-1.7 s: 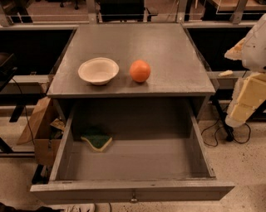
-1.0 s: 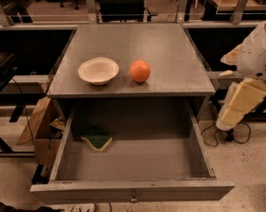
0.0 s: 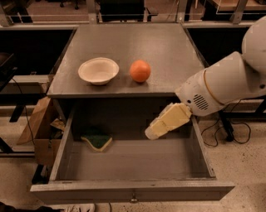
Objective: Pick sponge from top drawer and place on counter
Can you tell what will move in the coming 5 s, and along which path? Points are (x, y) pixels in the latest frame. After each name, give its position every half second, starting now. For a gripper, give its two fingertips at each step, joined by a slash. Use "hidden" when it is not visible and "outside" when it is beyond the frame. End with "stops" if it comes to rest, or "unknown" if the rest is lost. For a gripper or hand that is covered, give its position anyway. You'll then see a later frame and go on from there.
robot gripper: (149, 135)/(176, 92) (133, 134)/(165, 95) (122, 138)/(154, 100) (114, 143)/(142, 106) (105, 148)/(131, 113) (99, 150)/(123, 114) (92, 152)/(115, 116) (87, 154)/(109, 118) (84, 155)/(105, 120) (80, 156)/(102, 122) (80, 154)/(99, 125)

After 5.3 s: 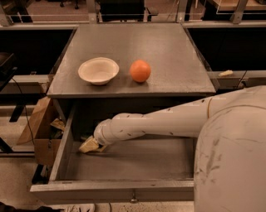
green and yellow sponge: (96, 139) (96, 138) (100, 135) (110, 127) (123, 123) (127, 119) (122, 106) (103, 83) (105, 63) (113, 48) (121, 41)
robot gripper: (81, 151)/(97, 128) (84, 146)/(94, 132) (89, 140)/(96, 130) (99, 131)/(107, 120) (112, 130)/(119, 115) (117, 127)/(123, 112) (112, 116)/(116, 99) (93, 93)/(97, 75) (94, 72)/(99, 55) (101, 56)/(108, 41) (109, 45)/(116, 34)

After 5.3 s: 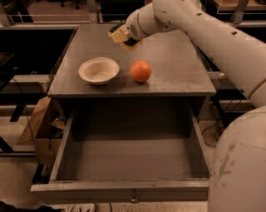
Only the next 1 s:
green and yellow sponge: (126, 37) (126, 39) (128, 43)
robot gripper: (114, 38)/(121, 30) (114, 40)/(122, 32) (116, 44)/(124, 36)

